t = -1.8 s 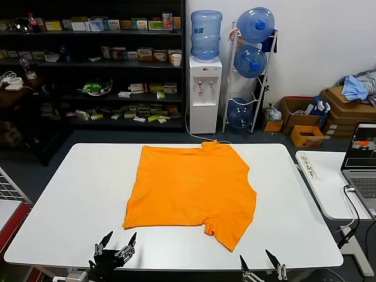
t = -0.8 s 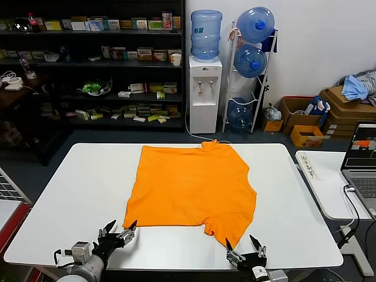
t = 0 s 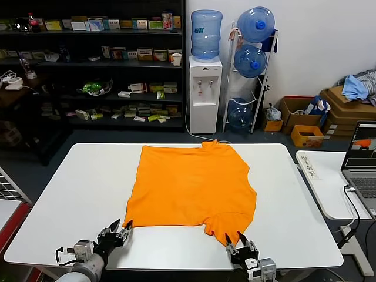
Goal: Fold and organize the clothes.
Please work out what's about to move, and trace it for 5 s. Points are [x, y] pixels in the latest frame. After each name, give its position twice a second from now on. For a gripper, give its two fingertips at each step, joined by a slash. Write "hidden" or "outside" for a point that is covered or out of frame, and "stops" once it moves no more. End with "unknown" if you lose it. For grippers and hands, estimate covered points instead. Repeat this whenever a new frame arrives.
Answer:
orange T-shirt: [194, 189] [194, 189] [196, 195] [197, 200] [198, 199] [198, 192] stops
robot's left gripper: [120, 217]/[132, 218] [126, 219]/[128, 219] [124, 220]/[125, 220] [120, 227]/[122, 227] [126, 210]/[128, 210] [132, 189]/[134, 189] [133, 184]/[137, 184] [123, 193]/[139, 194] [121, 207]/[141, 209] [121, 207]/[142, 208] [125, 211]/[141, 212]
robot's right gripper: [240, 233]/[229, 234] [240, 235]/[238, 235] [246, 239]/[244, 239] [258, 248]/[256, 248] [257, 218]/[255, 218] [250, 191]/[248, 191] [249, 183]/[240, 183] [272, 198]/[250, 200] [277, 221]/[254, 223] [271, 217]/[249, 219] [265, 214]/[250, 215]

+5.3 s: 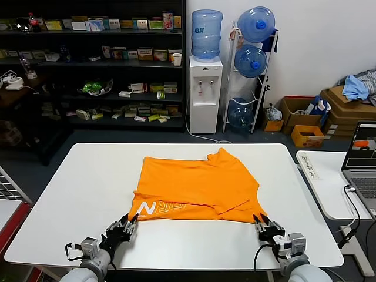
orange T-shirt: [197, 190] [197, 190] [197, 198] [197, 205] [197, 211] stops
robot's left gripper: [129, 211]/[139, 212] [132, 211]/[133, 211] [125, 220]/[126, 221] [117, 225]/[125, 225] [108, 175]/[128, 175] [118, 167]/[136, 166] [126, 168]/[144, 167] [132, 170]/[148, 170] [140, 171]/[146, 171] [141, 169]/[142, 169] [140, 169]/[141, 169]
robot's right gripper: [263, 214]/[256, 215] [266, 218]/[264, 218] [275, 233]/[273, 233] [280, 225]/[270, 226] [271, 172]/[250, 172] [241, 161]/[222, 161] [235, 161]/[217, 162] [233, 165]/[217, 165] [227, 167]/[222, 168] [227, 164]/[226, 164] [240, 172]/[238, 172]

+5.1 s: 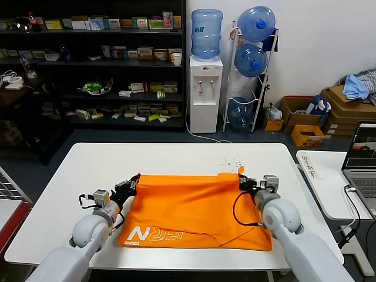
orange T-shirt: [196, 212] [196, 219] [196, 223] [197, 224] [197, 224] [197, 224] [195, 224] [186, 222] [154, 219] [109, 216] [114, 215]
robot's left gripper: [139, 171]/[141, 171] [139, 181]/[141, 181] [131, 194]/[141, 196] [121, 208]/[143, 211] [124, 208]/[145, 209] [126, 211]/[142, 212] [134, 210]/[137, 210] [127, 207]/[129, 207] [97, 199]/[99, 199] [40, 189]/[42, 190] [75, 188]/[77, 188]
robot's right gripper: [243, 176]/[242, 176] [252, 196]/[250, 196] [261, 204]/[248, 205] [277, 205]/[252, 207] [279, 209]/[254, 210] [279, 210]/[254, 211] [278, 212]/[253, 212] [276, 211]/[251, 212] [271, 209]/[246, 210] [265, 204]/[241, 205] [266, 206]/[242, 207]

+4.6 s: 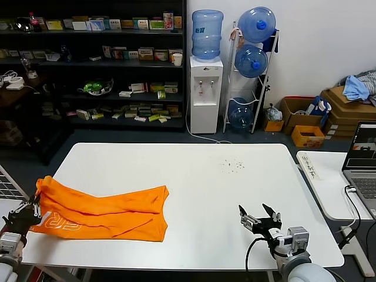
orange T-shirt: [100, 215] [118, 215] [126, 215] [130, 215] [133, 216] [133, 216] [133, 216] [133, 216] [133, 215] [133, 214] [128, 211]
robot's left gripper: [38, 188]/[40, 189] [87, 189]/[89, 189] [133, 190]/[134, 190] [149, 191]/[153, 191] [140, 190]/[157, 190] [93, 203]/[115, 203] [85, 207]/[106, 205] [89, 209]/[109, 208] [99, 209]/[109, 209] [104, 203]/[105, 203] [104, 190]/[106, 190]

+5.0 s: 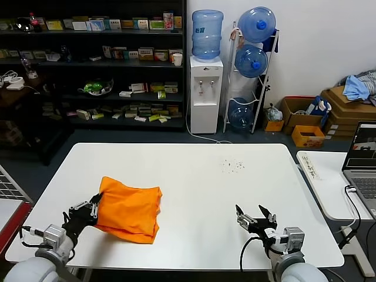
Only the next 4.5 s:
orange T-shirt: [128, 211] [82, 199] [95, 202] [107, 206] [135, 208] [163, 211] [190, 214] stops
robot's left gripper: [104, 190]/[106, 190] [64, 175]/[65, 176] [41, 174]/[42, 175] [121, 191]/[122, 191] [183, 194]/[184, 194] [207, 196]/[208, 195] [207, 192]/[213, 190] [138, 190]/[156, 188] [87, 203]/[111, 204] [77, 210]/[104, 212]
robot's right gripper: [262, 206]/[238, 205] [260, 202]/[237, 201] [261, 202]/[238, 201] [267, 209]/[244, 207] [269, 214]/[246, 211] [269, 214]/[246, 210] [271, 207]/[248, 205] [289, 194]/[263, 195] [311, 202]/[280, 205] [320, 210]/[289, 211]

